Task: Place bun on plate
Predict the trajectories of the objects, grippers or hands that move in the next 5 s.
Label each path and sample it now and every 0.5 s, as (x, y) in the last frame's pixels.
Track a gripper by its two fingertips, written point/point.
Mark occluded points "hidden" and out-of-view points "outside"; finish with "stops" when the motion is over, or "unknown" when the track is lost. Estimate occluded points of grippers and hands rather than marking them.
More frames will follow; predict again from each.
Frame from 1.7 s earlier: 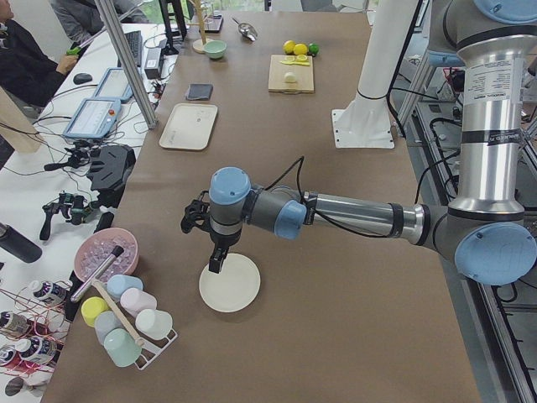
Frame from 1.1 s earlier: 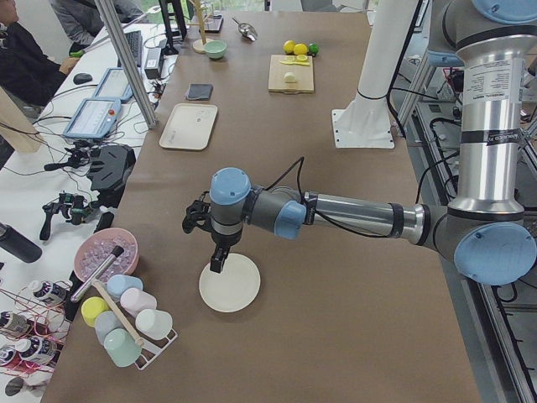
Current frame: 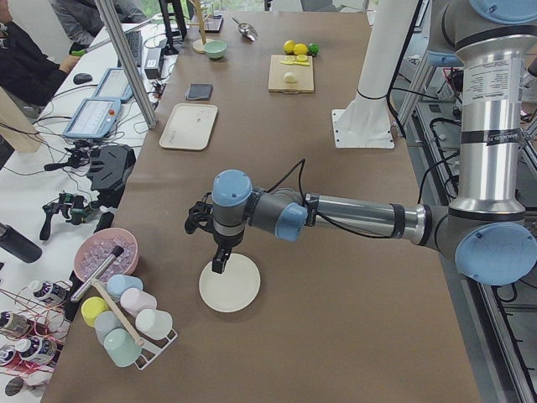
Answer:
robot's left gripper: (220, 269)/(232, 244) (223, 270)/(234, 244) (227, 275)/(238, 249) (227, 275)/(238, 249) (229, 283)/(239, 257) (220, 308)/(230, 280) (218, 319)/(227, 293) (225, 321)/(232, 298) (229, 321)/(235, 302) (231, 318)/(237, 297) (232, 317)/(237, 300)

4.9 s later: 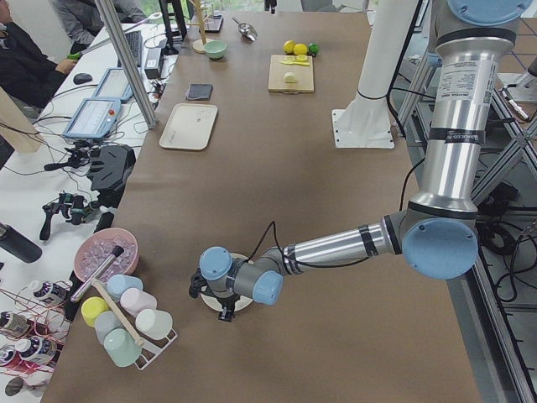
round cream plate: (230, 283) (228, 256) (225, 229) (229, 191) (239, 142) (249, 127) (261, 119) stops
pale bun: (290, 77) (290, 77) (290, 77) (290, 77) (290, 77) (290, 77) (290, 77) (290, 77) (285, 78) (280, 78) (268, 83)
robot's left gripper: (231, 318)/(238, 298) (232, 306)/(233, 303) (219, 269)/(219, 268) (226, 207)/(226, 206) (242, 160)/(242, 159) (256, 141)/(256, 140) (265, 135)/(265, 135) (267, 134)/(267, 134) (267, 137)/(266, 132) (261, 140)/(259, 124) (255, 159)/(254, 142)
robot's right gripper: (274, 14)/(269, 9) (274, 14)/(269, 9) (274, 15)/(269, 10) (274, 23)/(270, 17) (277, 40)/(274, 33) (284, 62)/(283, 54) (288, 75)/(287, 67) (288, 82)/(287, 73) (288, 82)/(288, 78) (280, 82)/(280, 81) (263, 94)/(263, 93)

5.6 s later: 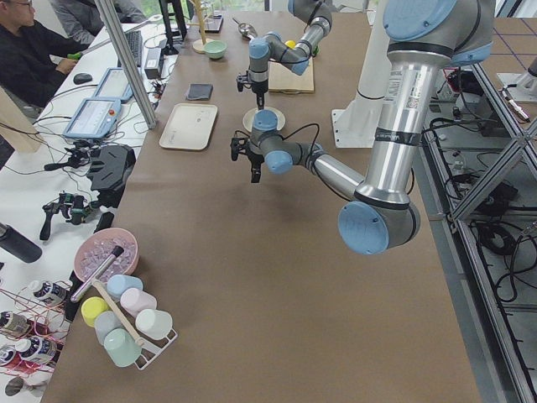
pale bun: (261, 108) (263, 113) (266, 118) stops
robot's left gripper: (254, 182)/(253, 164) (250, 187)/(251, 168) (250, 187)/(251, 169) (251, 187)/(252, 169) (238, 201)/(242, 182) (227, 243)/(235, 221) (240, 273)/(247, 248) (242, 273)/(248, 248) (244, 276)/(248, 249) (245, 278)/(249, 251) (242, 271)/(247, 244)
robot's right gripper: (258, 114)/(258, 112) (262, 120)/(262, 117) (264, 123)/(264, 117) (262, 122)/(262, 112) (248, 93)/(247, 83) (250, 55)/(247, 47) (260, 31)/(255, 24) (268, 25)/(264, 18) (269, 21)/(265, 14) stops

